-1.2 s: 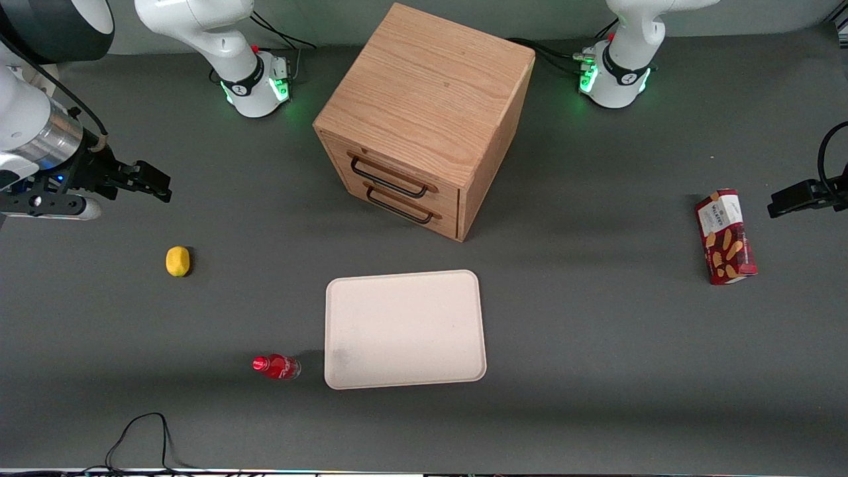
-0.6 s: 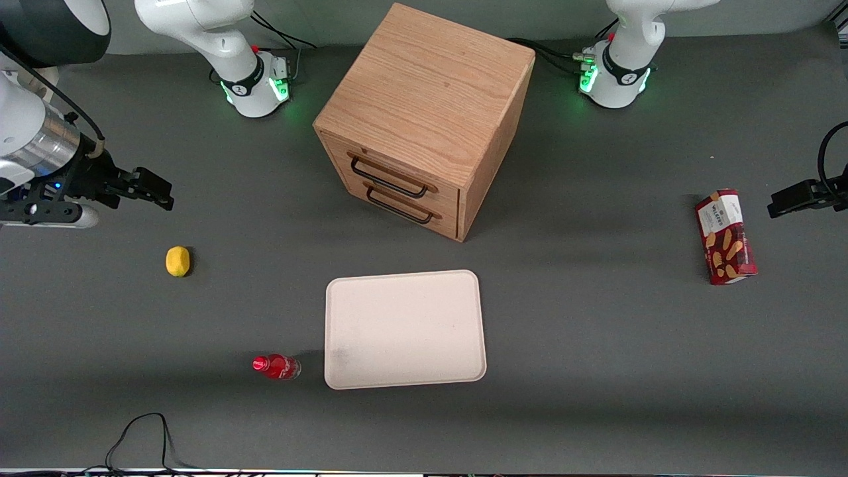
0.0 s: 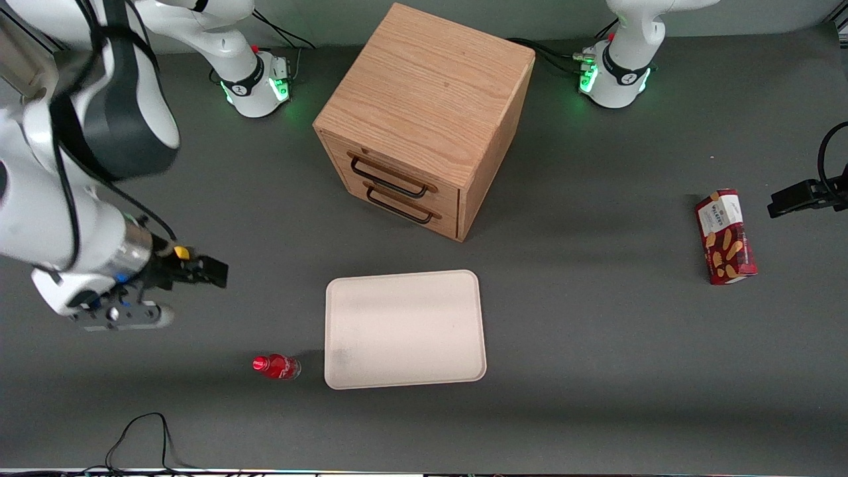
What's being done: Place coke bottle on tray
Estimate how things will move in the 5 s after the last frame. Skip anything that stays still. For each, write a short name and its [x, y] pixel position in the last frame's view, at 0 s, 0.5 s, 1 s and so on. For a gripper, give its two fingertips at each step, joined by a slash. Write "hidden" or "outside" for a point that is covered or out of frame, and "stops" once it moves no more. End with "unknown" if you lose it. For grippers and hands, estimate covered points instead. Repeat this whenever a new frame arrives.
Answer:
red coke bottle: [278, 367] [278, 367] [278, 367] [278, 367] [278, 367] [270, 348] [258, 323] [298, 305] [340, 334] [341, 347] [341, 352]
gripper: [175, 286]/[225, 284] [219, 338]/[262, 337] [238, 358]/[279, 357] [251, 363]/[284, 362] [260, 364]/[274, 364] [245, 356]/[260, 355] [232, 317]/[249, 314] [270, 296]/[288, 291] [317, 328]/[333, 323] [322, 343]/[336, 339] [324, 347]/[338, 343]

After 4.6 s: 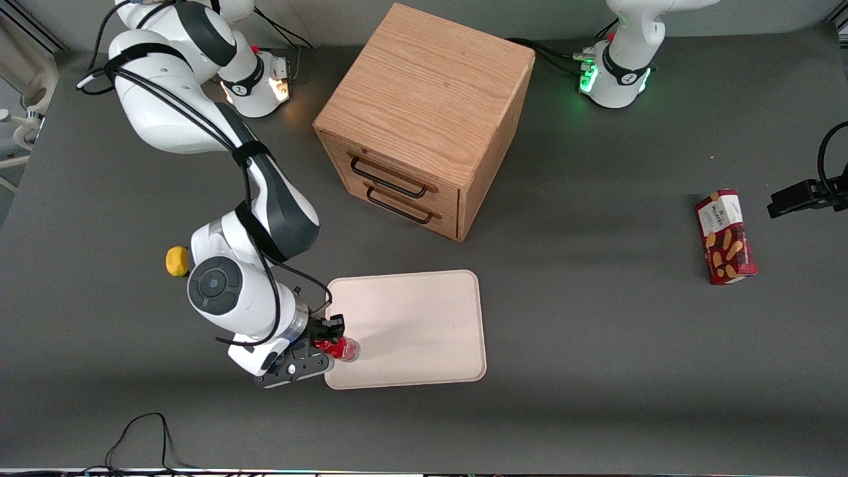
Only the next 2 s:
gripper: [321, 343]/[335, 339] [323, 348]/[337, 344] [315, 353]/[343, 346] [308, 356]/[348, 347] [248, 327]/[295, 319]

